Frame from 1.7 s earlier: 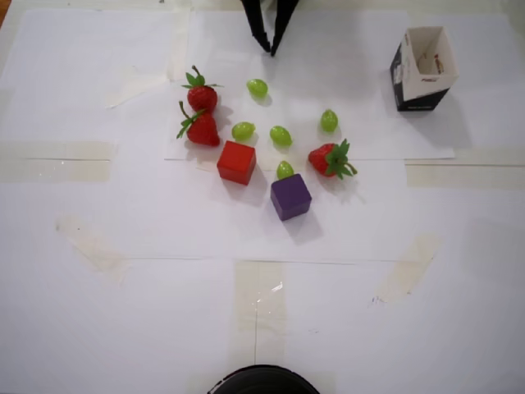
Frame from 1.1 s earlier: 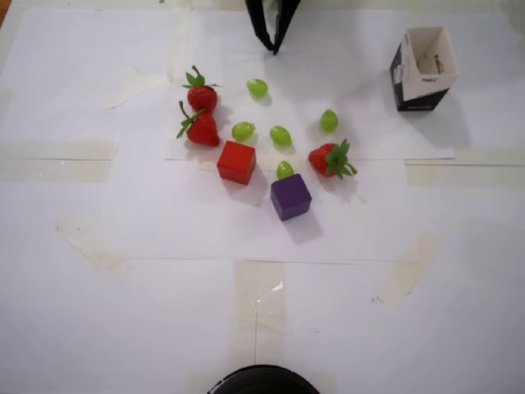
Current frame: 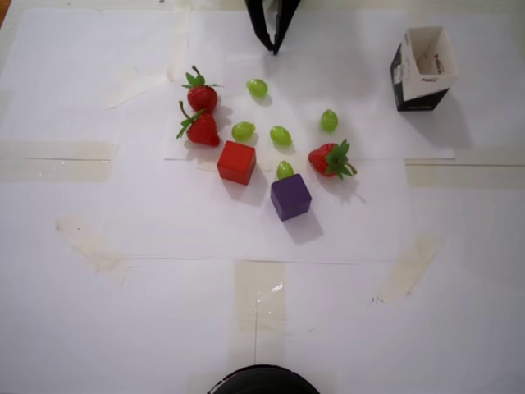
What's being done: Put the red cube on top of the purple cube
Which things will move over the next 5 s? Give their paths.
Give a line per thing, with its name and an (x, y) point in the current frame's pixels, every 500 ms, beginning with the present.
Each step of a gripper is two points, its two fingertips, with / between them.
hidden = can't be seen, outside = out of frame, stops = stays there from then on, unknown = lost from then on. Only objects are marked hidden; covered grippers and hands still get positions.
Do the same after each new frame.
black gripper: (271, 49)/(275, 54) (267, 33)/(271, 38) (262, 17)/(267, 22) (258, 1)/(263, 6) (256, 44)/(262, 50) (253, 87)/(260, 94) (234, 127)/(262, 131) (217, 153)/(265, 157) (209, 159)/(267, 167) (213, 161)/(263, 165) (216, 158)/(255, 158)

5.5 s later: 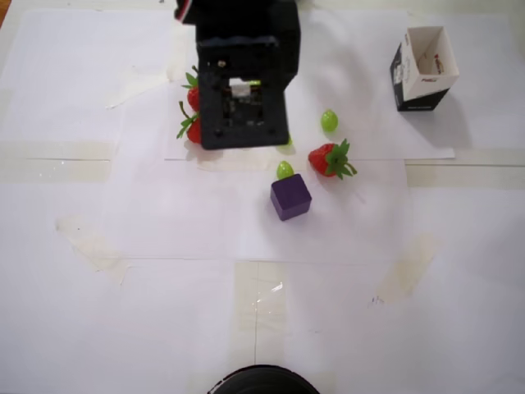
red cube: hidden (273, 131) (300, 163) (300, 171) (299, 168) (299, 171) (298, 180) stops
black gripper: (224, 133)/(266, 130) (248, 142)/(294, 135) (276, 175)/(321, 162) (275, 182)/(321, 168) (274, 180)/(320, 166) (275, 183)/(320, 168) (275, 190)/(318, 176) (276, 195)/(319, 180) (256, 197)/(320, 179) (247, 196)/(326, 177) (245, 187)/(333, 170)

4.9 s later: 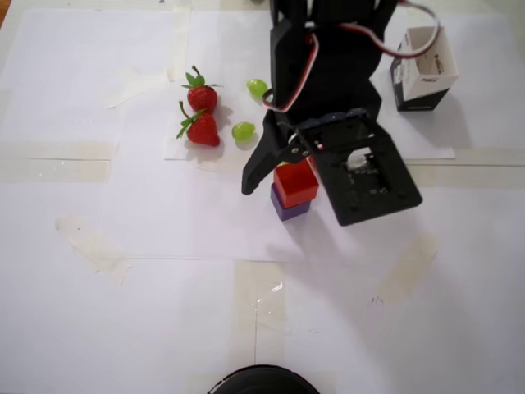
red cube: (295, 183) (295, 183) (295, 183) (295, 183) (295, 183) (295, 183) (294, 148) (293, 113) (293, 98) stops
purple cube: (290, 197) (290, 197) (290, 197) (290, 197) (290, 197) (290, 197) (290, 197) (290, 197) (282, 191) (267, 180) (253, 169)
black gripper: (246, 194)/(333, 176) (243, 159)/(331, 147) (258, 63)/(328, 57) (285, 25)/(290, 30) (279, 37)/(284, 42) (278, 57)/(283, 62) (279, 56)/(284, 60) (280, 54)/(285, 58) (281, 52)/(286, 56) stops

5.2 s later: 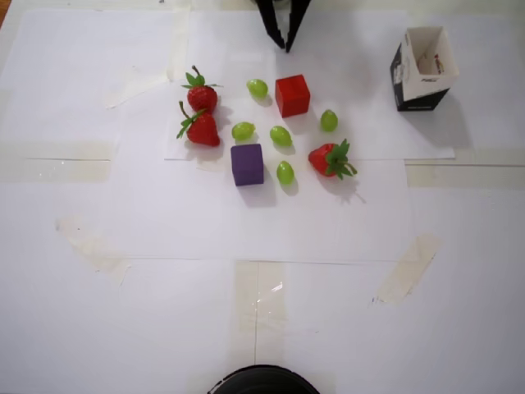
red cube: (292, 96) (292, 96) (292, 96) (292, 96) (292, 96) (292, 96) (293, 96) (296, 95) (285, 83) (259, 78) (239, 108)
green grape: (258, 88) (258, 88) (258, 88) (258, 88) (258, 88) (258, 88) (258, 88) (258, 88) (254, 91) (249, 96) hidden
black gripper: (283, 48)/(287, 53) outside (276, 30)/(281, 34) (265, 63)/(302, 58) (260, 90)/(317, 80) (267, 104)/(321, 94) (273, 110)/(318, 102) (277, 113)/(313, 106) (267, 100)/(302, 92) (239, 94)/(277, 85) (218, 125)/(259, 117)

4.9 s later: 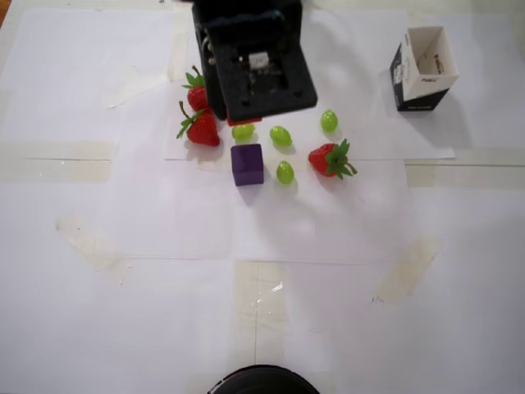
red cube: (243, 102) (239, 124) (245, 138) (249, 148) (251, 152) (247, 152) stops
black gripper: (221, 119)/(262, 111) (218, 138)/(259, 130) (224, 152)/(265, 142) (229, 165)/(269, 153) (232, 171)/(272, 157) (213, 170)/(272, 156) (207, 162)/(275, 150) (204, 143)/(280, 133) (224, 81)/(289, 76) (261, 21)/(294, 21) (268, 29)/(284, 32)

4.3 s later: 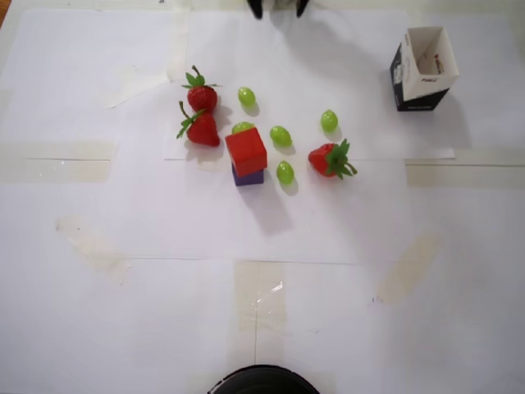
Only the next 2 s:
black gripper: (258, 18)/(299, 16) (265, 26)/(288, 28) (272, 34)/(277, 39) (272, 57)/(277, 62) (274, 62)/(278, 67)

